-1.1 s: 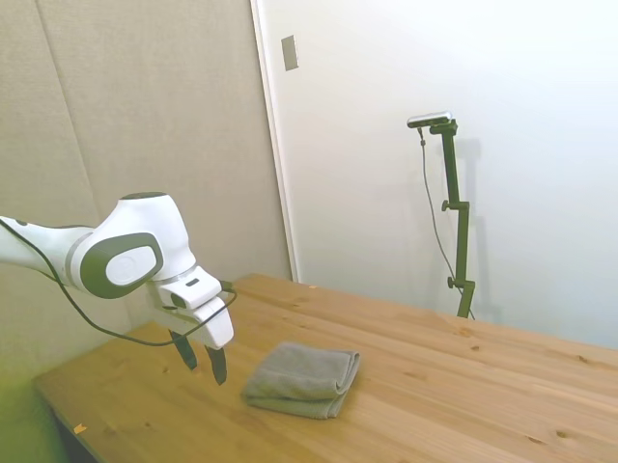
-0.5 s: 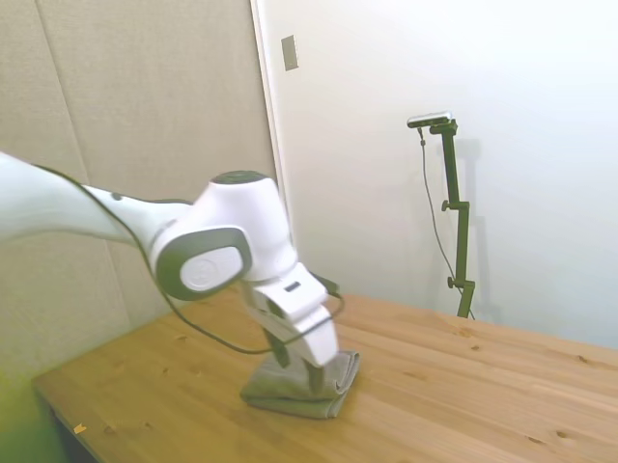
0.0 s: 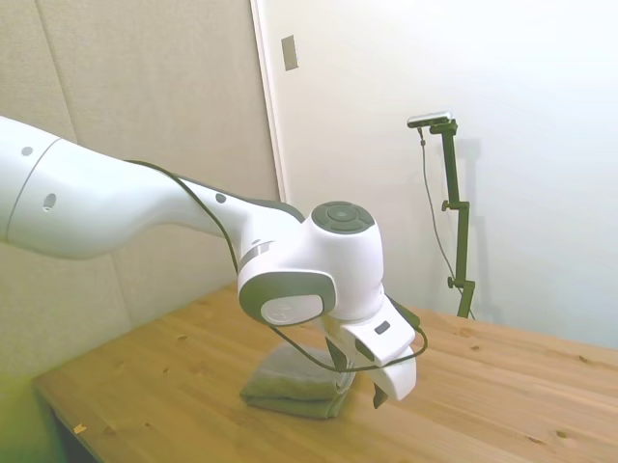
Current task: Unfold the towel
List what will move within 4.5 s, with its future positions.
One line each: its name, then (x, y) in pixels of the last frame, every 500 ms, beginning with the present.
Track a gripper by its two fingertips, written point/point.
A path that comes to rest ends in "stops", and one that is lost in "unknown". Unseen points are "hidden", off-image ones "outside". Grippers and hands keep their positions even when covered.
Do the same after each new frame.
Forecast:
grey towel: (303, 380) (303, 380) (303, 380) (303, 380) (301, 380) (297, 375) (286, 368) (273, 365) (268, 365) (267, 367)
gripper: (377, 403)/(345, 370) (349, 400)/(318, 366) (342, 399)/(312, 367) (336, 396)/(316, 374) (326, 381)/(318, 372) (298, 341)/(297, 341) (237, 322)/(237, 322) (220, 306)/(220, 306) (211, 310)/(211, 310) (237, 311)/(227, 309)

